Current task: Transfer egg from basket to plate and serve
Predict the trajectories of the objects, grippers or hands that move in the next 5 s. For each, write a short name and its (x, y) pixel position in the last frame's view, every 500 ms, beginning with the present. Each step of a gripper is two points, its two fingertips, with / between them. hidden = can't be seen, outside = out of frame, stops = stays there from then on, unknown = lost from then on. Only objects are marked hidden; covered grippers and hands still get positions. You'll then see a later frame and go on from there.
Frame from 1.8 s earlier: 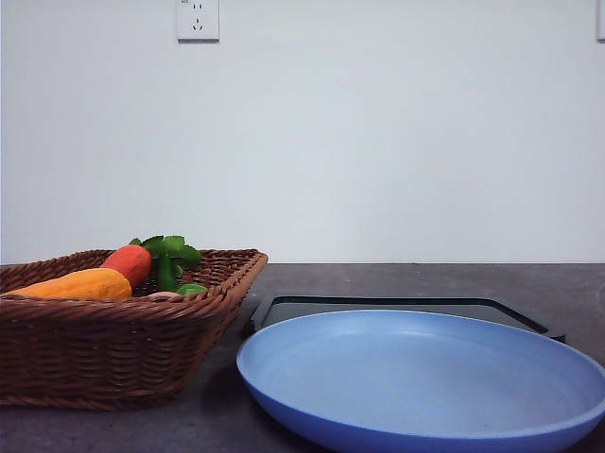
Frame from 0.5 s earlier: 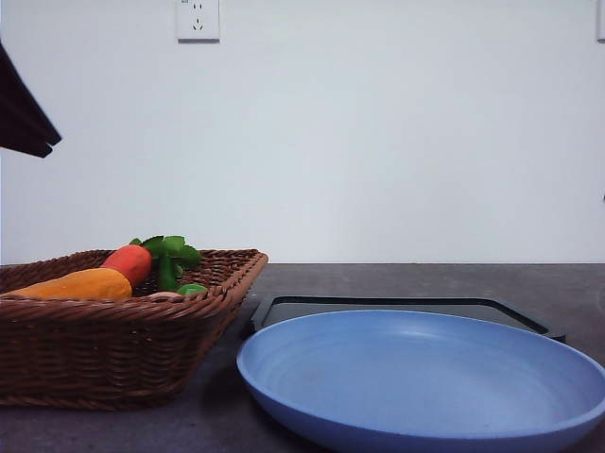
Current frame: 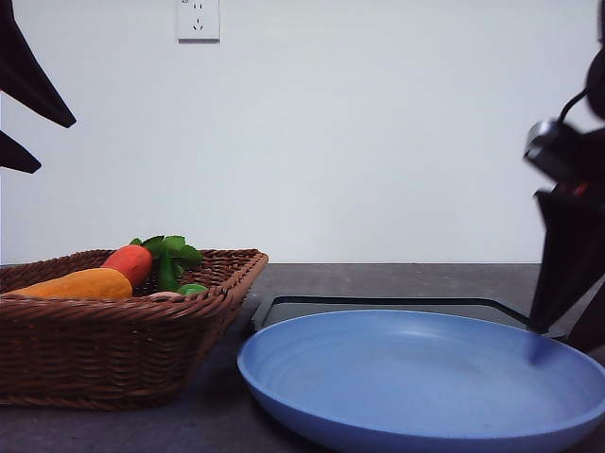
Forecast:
blue plate: (424, 381) (394, 377) (488, 304) (549, 230) (561, 199) (564, 196) (514, 204) (456, 214) (447, 226) (445, 269) (429, 281)
brown egg: (164, 314) (164, 314) (164, 314) (164, 314) hidden (149, 304) (238, 194) (354, 103) (408, 191) (447, 234) (485, 258)
robot's left gripper: (44, 158)/(68, 125) (44, 159)/(69, 124) (57, 187)/(97, 140) (128, 285)/(174, 254) (157, 337)/(206, 315) (169, 341)/(189, 333) (185, 223)/(203, 212) (389, 82)/(409, 63) (434, 202)/(458, 195) (422, 199)/(475, 184) outside
robot's right gripper: (538, 318)/(564, 334) (495, 354)/(495, 354) (567, 290)/(567, 290) outside outside outside outside (560, 216)/(560, 216) (554, 224)/(554, 224) (554, 240)/(554, 240) (541, 280)/(541, 280)

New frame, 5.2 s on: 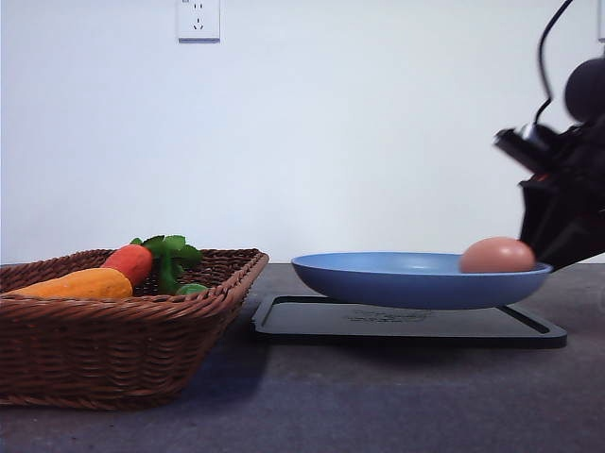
blue plate: (422, 279) (395, 304) stops
brown egg: (497, 262) (462, 294) (456, 293) stops
robot's left gripper: outside outside outside outside (74, 57)/(74, 57) (36, 75)/(36, 75) (13, 37)/(13, 37) outside outside outside outside
robot's right gripper: (510, 282)/(510, 282) (472, 312)/(473, 313) (461, 294)/(481, 308) (462, 174)/(462, 174) (523, 97)/(523, 97) (570, 121)/(570, 121) (578, 122)/(578, 122) stops

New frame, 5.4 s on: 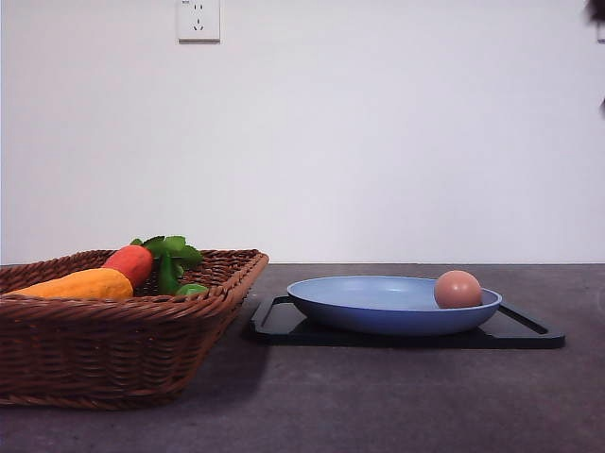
robot's right gripper: (597, 108)/(597, 108) outside outside outside stops

